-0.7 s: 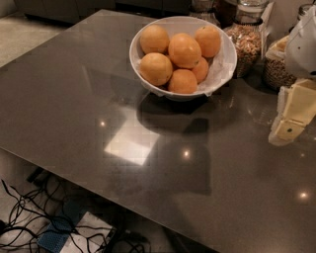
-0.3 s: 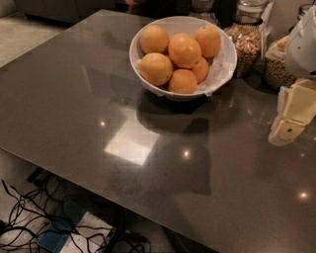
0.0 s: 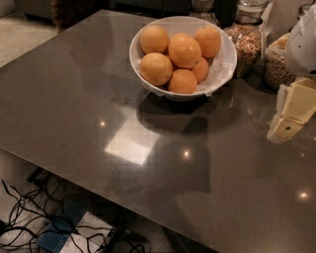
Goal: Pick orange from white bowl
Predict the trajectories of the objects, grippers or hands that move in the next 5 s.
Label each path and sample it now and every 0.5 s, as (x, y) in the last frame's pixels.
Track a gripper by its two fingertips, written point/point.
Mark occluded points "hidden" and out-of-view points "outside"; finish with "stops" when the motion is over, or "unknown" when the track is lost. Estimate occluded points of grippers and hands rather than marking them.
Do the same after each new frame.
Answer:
robot gripper: (273, 139)/(266, 53) (253, 120)/(249, 42) (237, 105)/(237, 33) (226, 95)/(227, 27) (219, 94)/(221, 26) (211, 93)/(214, 26) (205, 89)/(207, 24) (201, 84)/(201, 23) (197, 80)/(196, 25) (192, 76)/(189, 27) (187, 71)/(184, 30)

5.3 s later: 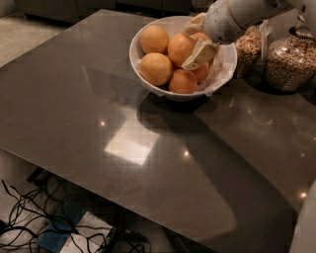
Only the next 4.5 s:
orange: (184, 50) (183, 51) (184, 51) (184, 51) (184, 51) (184, 51) (184, 51) (185, 51) (194, 45) (207, 37)
robot gripper: (185, 67)/(182, 32) (184, 70)/(180, 32) (185, 76)/(178, 30) (184, 77)/(178, 29) (182, 73)/(176, 32) (180, 69)/(175, 34) (179, 67)/(175, 35) (179, 67)/(175, 35) (188, 61)/(187, 28) (200, 54)/(201, 20)

